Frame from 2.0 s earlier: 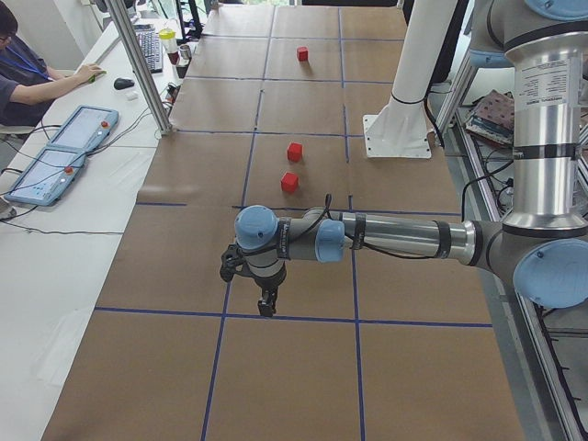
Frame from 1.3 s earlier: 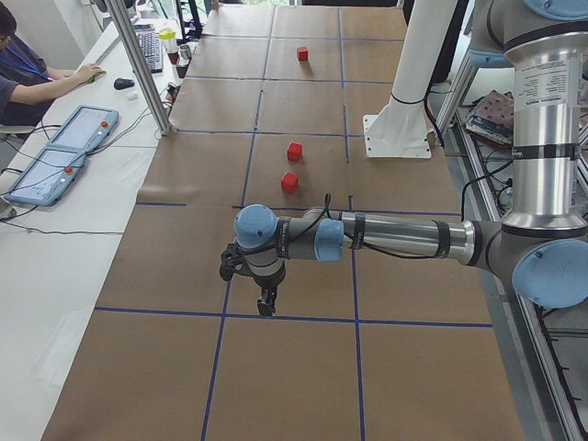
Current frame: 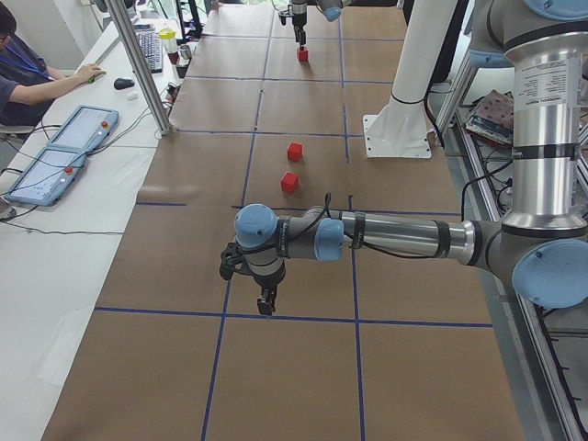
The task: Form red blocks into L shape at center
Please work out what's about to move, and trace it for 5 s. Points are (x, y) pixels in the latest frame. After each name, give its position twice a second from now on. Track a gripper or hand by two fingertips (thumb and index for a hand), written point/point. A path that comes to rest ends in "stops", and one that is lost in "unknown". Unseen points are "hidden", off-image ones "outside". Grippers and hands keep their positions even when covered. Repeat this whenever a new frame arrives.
red cube: (302, 54) (302, 54) (298, 62) (293, 73) (287, 85) (288, 113) (296, 127) stops
person's hand: (96, 67)/(106, 72) (96, 68)/(105, 72) (96, 68)/(105, 72) (96, 68)/(104, 72) (96, 68)/(104, 72) (79, 59)/(88, 54) outside outside outside outside outside
robot's right gripper: (303, 53)/(299, 45) (306, 60)/(302, 52) (304, 61)/(302, 56) (296, 63)/(294, 58) (288, 92)/(288, 86) (288, 121)/(290, 114) (296, 135)/(297, 128) (298, 137)/(299, 129) (299, 137)/(300, 129) (300, 138)/(301, 129) (294, 132)/(296, 119)

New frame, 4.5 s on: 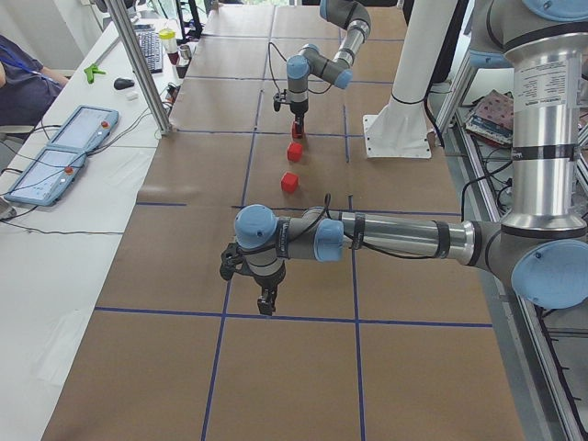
robot's left gripper: (272, 309)/(279, 277) (271, 308)/(279, 277) (268, 305)/(277, 275) (246, 280)/(258, 252) (232, 259)/(248, 233) (236, 228)/(255, 207) (256, 175)/(272, 156) (283, 153)/(294, 138) (292, 152)/(300, 137) (292, 156)/(298, 142) (289, 160)/(295, 146)
robot's right gripper: (300, 138)/(301, 129) (294, 132)/(296, 119) (277, 102)/(278, 91) (259, 62)/(258, 53) (270, 27)/(264, 19) (298, 8)/(293, 1) (307, 7)/outside stops

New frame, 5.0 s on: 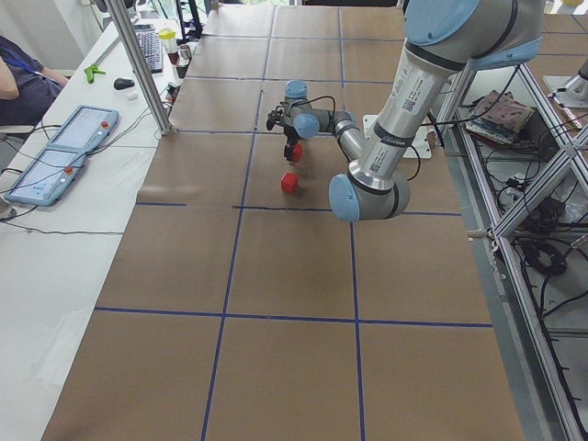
red cube: (294, 152) (289, 144) (284, 137) (283, 132) (283, 129) stops
robot's left gripper: (289, 160)/(295, 146) (289, 159)/(293, 150) (281, 147)/(283, 138) (276, 138)/(277, 130) (277, 134)/(278, 126) (282, 135)/(283, 128) stops

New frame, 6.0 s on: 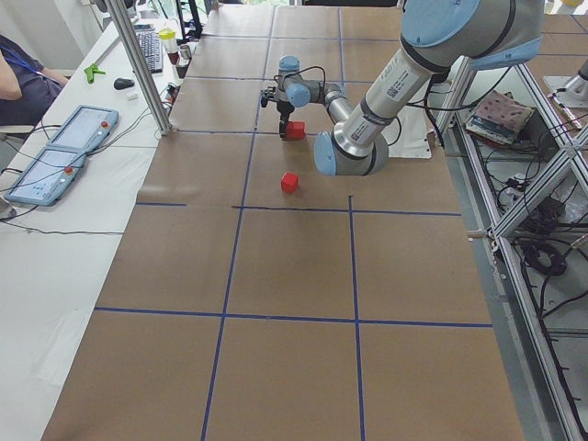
red cube: (289, 182) (289, 182) (289, 182) (289, 182) (289, 182) (289, 182) (290, 182) (290, 181) (289, 166) (287, 152) (285, 138)
robot's left gripper: (282, 138)/(285, 128) (278, 130)/(281, 117) (271, 132)/(276, 117) (271, 162)/(280, 147) (275, 181)/(284, 165) (281, 184)/(289, 168) (287, 188)/(295, 173) (289, 188)/(295, 176) (288, 176)/(291, 166) (288, 157)/(283, 148) (291, 144)/(280, 139)

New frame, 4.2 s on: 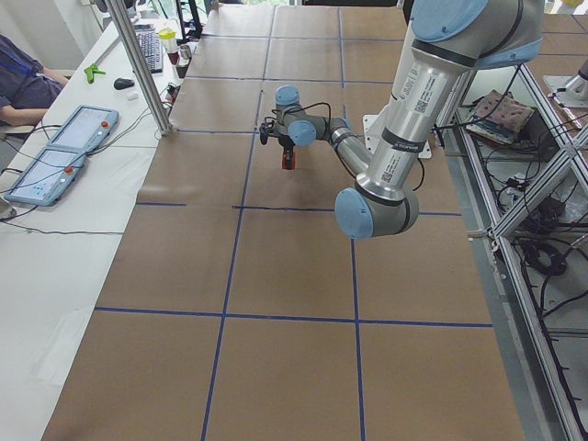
red cube: (288, 161) (286, 147) (285, 138) stops
robot's left gripper: (289, 169)/(289, 159) (288, 151)/(281, 143) (292, 142)/(280, 139) stops

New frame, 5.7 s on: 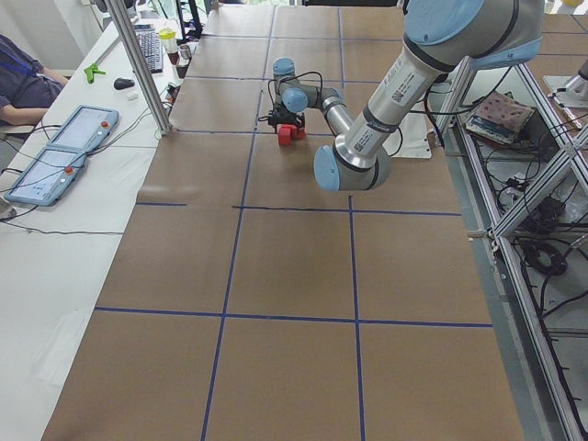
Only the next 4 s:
robot's left gripper: (297, 134)/(278, 132) (306, 132)/(286, 126) (298, 152)/(285, 138) (272, 192)/(272, 173) (242, 249)/(254, 226) (249, 310)/(265, 280) (269, 327)/(282, 295) (268, 317)/(280, 286) (269, 317)/(282, 285)

